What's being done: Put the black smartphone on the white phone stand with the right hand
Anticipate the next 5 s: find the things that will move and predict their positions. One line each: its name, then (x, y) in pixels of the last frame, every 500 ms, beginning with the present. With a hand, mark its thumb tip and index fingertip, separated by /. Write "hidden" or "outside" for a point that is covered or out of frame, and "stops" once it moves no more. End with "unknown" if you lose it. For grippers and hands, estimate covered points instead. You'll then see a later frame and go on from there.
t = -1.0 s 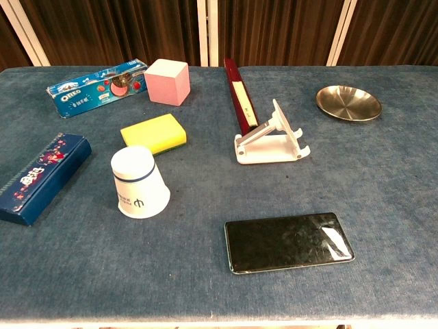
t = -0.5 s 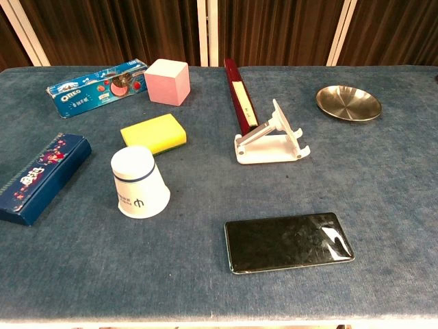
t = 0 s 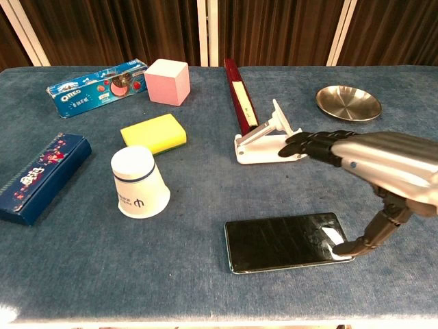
black smartphone: (289, 243) (289, 243) (289, 243) (285, 237) (272, 227) (268, 205) (279, 138) (299, 78) (289, 68) (275, 82) (276, 89)
right robot hand: (334, 250)/(279, 154) (276, 293)/(229, 210) (267, 282)/(231, 215) (258, 268)/(230, 212) (247, 255)/(220, 197) (245, 230)/(218, 170) (260, 162)/(231, 94) (287, 83)/(268, 22) (280, 68)/(266, 14) (265, 83)/(251, 32) (267, 91)/(254, 40)

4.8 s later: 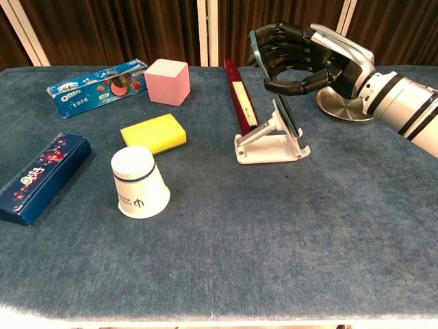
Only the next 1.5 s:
black smartphone: (275, 85) (279, 96) (279, 101) (281, 108)
right robot hand: (266, 86)/(253, 35) (270, 99)/(255, 49) (269, 104)/(254, 56) (281, 99)/(268, 31)

